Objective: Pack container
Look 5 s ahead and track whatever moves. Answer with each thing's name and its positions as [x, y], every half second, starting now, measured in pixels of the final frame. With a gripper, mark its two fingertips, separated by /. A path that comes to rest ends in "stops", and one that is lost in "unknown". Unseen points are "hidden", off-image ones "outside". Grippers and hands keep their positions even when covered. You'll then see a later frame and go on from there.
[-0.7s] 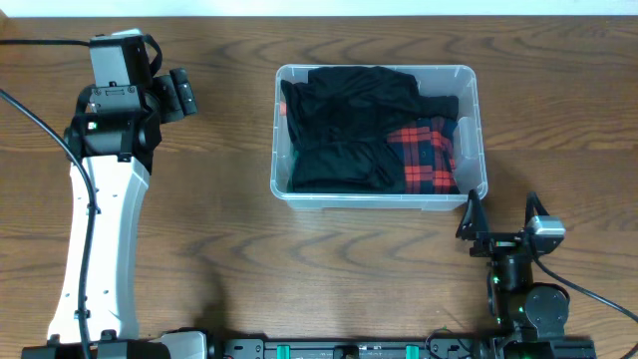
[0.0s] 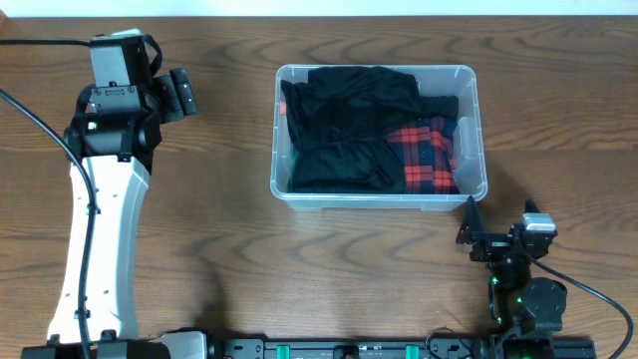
robot's left gripper: [116, 100]/[174, 86] [116, 100]/[174, 86] [116, 100]/[174, 86] [116, 101]/[174, 87] [137, 187]/[192, 173] [165, 202]/[215, 191] [170, 209]/[220, 201] [168, 209]/[218, 201] stops

